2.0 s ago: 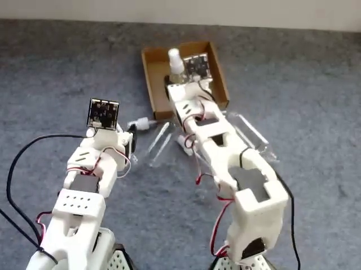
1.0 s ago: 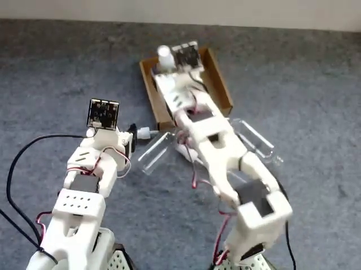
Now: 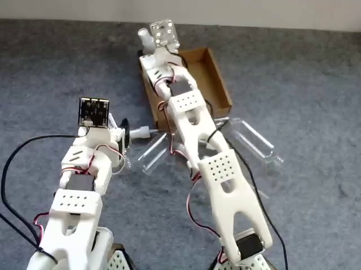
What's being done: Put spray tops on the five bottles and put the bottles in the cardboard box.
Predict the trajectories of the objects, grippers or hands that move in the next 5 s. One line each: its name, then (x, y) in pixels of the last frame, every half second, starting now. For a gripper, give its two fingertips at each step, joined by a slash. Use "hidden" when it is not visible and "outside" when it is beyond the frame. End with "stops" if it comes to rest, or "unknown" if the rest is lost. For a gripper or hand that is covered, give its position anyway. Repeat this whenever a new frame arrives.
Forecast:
right gripper: (140, 51)/(162, 48) (142, 51)/(165, 47) (138, 34)/(164, 32) (139, 37)/(166, 33) (165, 59)/(191, 52) (217, 66)/(243, 63) (243, 125)/(267, 121) (240, 138)/(263, 134) (267, 153)/(290, 151) (294, 168)/(317, 169) (301, 176)/(325, 179)

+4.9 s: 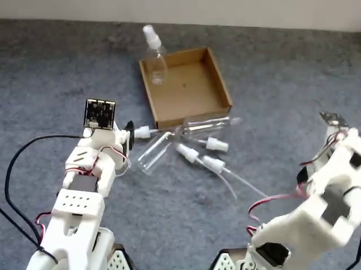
clear plastic bottle: hidden hidden hidden hidden (319, 168) (319, 168) (319, 168) hidden (314, 173) (307, 176) (307, 176)
right gripper: (301, 179)/(324, 181) (303, 164)/(326, 169) (309, 155)/(331, 159) (320, 156)/(340, 152) (327, 161)/(345, 150) (336, 177)/(350, 163) (334, 191)/(349, 177) (292, 188)/(312, 176) (279, 163)/(301, 154) (303, 149)/(320, 137) (301, 163)/(315, 146)

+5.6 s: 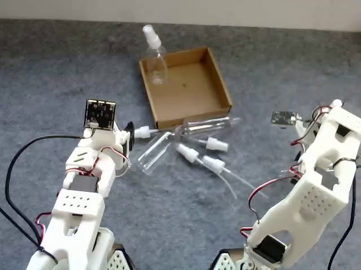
clear plastic bottle: (307, 176) (308, 172) (309, 167) (310, 164) hidden hidden hidden hidden hidden hidden hidden
left gripper: (109, 120)/(131, 121) (109, 120)/(132, 122) (110, 120)/(133, 122) (111, 120)/(133, 122) (111, 120)/(133, 122) (111, 120)/(133, 122) (111, 120)/(133, 122) (111, 120)/(134, 122) (109, 120)/(132, 121) (103, 118)/(126, 120) (99, 123)/(120, 125)
right gripper: (300, 179)/(309, 157) (298, 171)/(312, 158) (296, 163)/(315, 158) (294, 156)/(317, 158) (294, 157)/(315, 155) (294, 157)/(314, 151) (292, 158)/(311, 151) (293, 162)/(312, 155) (293, 164)/(312, 158) (292, 166)/(311, 159) (272, 170)/(291, 163)

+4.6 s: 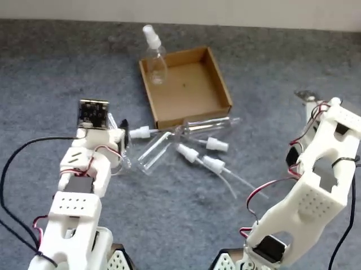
cardboard box: (186, 87) (186, 87) (186, 87) (186, 87) (186, 87) (184, 85) (181, 81) stops
clear bottle with spray top: (155, 56) (155, 56) (155, 56) (155, 56) (155, 56) (155, 53) (154, 47) (154, 43) stops
clear plastic bottle: (120, 142) (120, 142) (121, 142) (122, 142) (122, 142) (118, 142) (120, 140) (127, 137) stops
white spray top with tube: (151, 132) (151, 132) (151, 132) (154, 137) (155, 137) (149, 130) (134, 110) (112, 103) (96, 121) (79, 139) (72, 146)
left gripper: (102, 118)/(125, 119) (98, 124)/(119, 127) (120, 115)/(136, 124) (129, 124)/(143, 136) (130, 132)/(144, 150) (131, 133)/(141, 149) (113, 118)/(121, 128) (92, 112)/(103, 124) (81, 126)/(103, 140) (71, 140)/(103, 156) (55, 139)/(78, 157)
right gripper: (292, 166)/(311, 160) (267, 171)/(286, 163) (258, 173)/(277, 167) (257, 174)/(275, 168) (253, 179)/(272, 172) (252, 180)/(271, 173) (252, 180)/(271, 173) (252, 180)/(271, 173) (252, 179)/(271, 173) (252, 179)/(271, 172) (247, 178)/(266, 171)

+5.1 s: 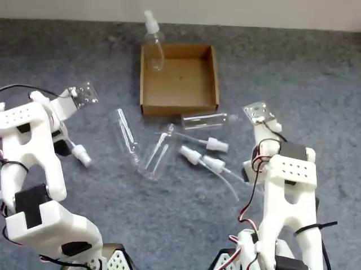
clear plastic bottle: (127, 137) (127, 137) (127, 137) (127, 137) (131, 134) (133, 132) stops
white spray top with tube: (72, 146) (72, 146) hidden (83, 148) (102, 161) (114, 168) (115, 169) (90, 152) (73, 120) (90, 104) (99, 108)
left gripper: (51, 137)/(70, 155) (72, 147)/(83, 167) (74, 146)/(81, 154) (85, 140)/(94, 146) (105, 144)/(116, 148) (116, 146)/(127, 151) (117, 150)/(128, 154) (88, 131)/(100, 133) (59, 95)/(79, 94) (70, 82)/(90, 75) (78, 88)/(97, 81)
right gripper: (245, 178)/(265, 171) (245, 178)/(264, 171) (245, 178)/(264, 171) (245, 178)/(264, 171) (246, 178)/(265, 172) (247, 180)/(266, 174) (242, 181)/(261, 175) (227, 171)/(246, 163) (181, 152)/(200, 141) (162, 154)/(180, 142) (155, 158)/(171, 145)

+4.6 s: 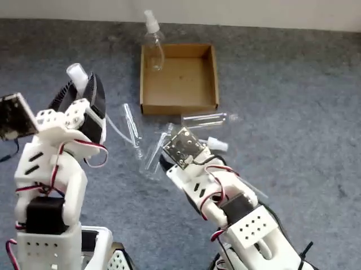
clear plastic bottle: hidden hidden hidden (159, 163) (171, 156) (176, 156) (178, 155) (178, 155) (179, 155) (180, 156) (197, 118)
white spray top with tube: (95, 101) (100, 109) (105, 117) (118, 127) (152, 137) (159, 137) (163, 138) (164, 138) (166, 139) (170, 143) (191, 100)
left gripper: (73, 80)/(93, 73) (79, 91)/(99, 83) (84, 101)/(104, 94) (98, 112)/(118, 107) (132, 122)/(156, 120) (139, 122)/(168, 123) (128, 116)/(159, 117) (106, 106)/(136, 106) (113, 104)/(138, 106) (126, 108)/(150, 112) (121, 109)/(145, 111)
right gripper: (161, 156)/(178, 143) (153, 159)/(170, 146) (146, 161)/(162, 148) (143, 162)/(159, 148) (153, 156)/(172, 141) (156, 152)/(178, 136) (157, 150)/(180, 134) (156, 148)/(179, 134) (156, 148)/(180, 134) (158, 150)/(181, 135) (179, 111)/(203, 101)

